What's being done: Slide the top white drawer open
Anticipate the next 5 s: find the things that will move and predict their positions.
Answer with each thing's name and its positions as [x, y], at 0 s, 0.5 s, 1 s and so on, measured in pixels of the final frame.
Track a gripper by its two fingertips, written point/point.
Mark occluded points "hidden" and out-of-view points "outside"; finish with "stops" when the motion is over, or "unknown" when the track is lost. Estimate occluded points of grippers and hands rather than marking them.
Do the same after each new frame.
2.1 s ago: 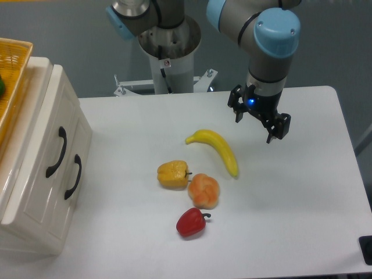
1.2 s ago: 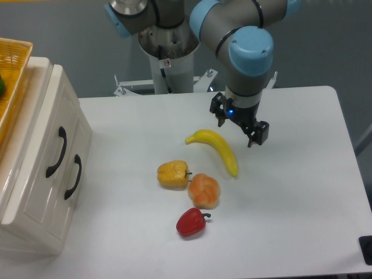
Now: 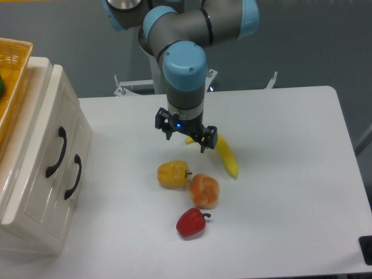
gripper: [203, 149]/[172, 137] [184, 149]/[151, 140] [161, 152]/[128, 143] [144, 155]/[109, 149] [132, 160]/[95, 157] [118, 161]/[81, 157] [112, 161]/[75, 157] [106, 156]/[69, 152] [100, 155]/[64, 149] stops

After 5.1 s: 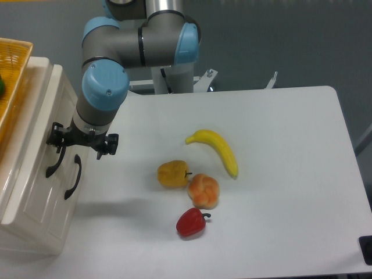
top white drawer: [40, 150] [40, 150] [40, 150] [40, 150] [40, 150] [42, 150] [45, 151] [48, 151] [52, 152] [54, 152] [56, 152]
gripper: [97, 156]/[61, 150] [96, 156]/[60, 150] [96, 156]/[60, 150] [96, 157]/[60, 151] [97, 158]/[61, 151] [101, 159]/[65, 153] [105, 159]/[69, 152] [110, 161]/[75, 154] [117, 162]/[81, 155] [122, 162]/[87, 156] [126, 163]/[91, 157]

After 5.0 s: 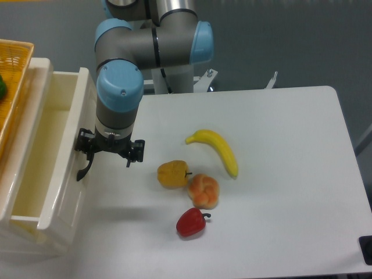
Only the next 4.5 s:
top white drawer: [56, 152] [61, 153] [66, 153] [72, 154] [76, 154] [82, 155] stops
gripper: [126, 163]/[91, 157] [139, 164]/[103, 159] [152, 164]/[116, 159] [163, 164]/[128, 160] [173, 164]/[137, 161] [181, 164]/[145, 160] [184, 164]/[148, 161] [171, 166]/[136, 161] [174, 164]/[139, 160] [203, 161]/[167, 154]

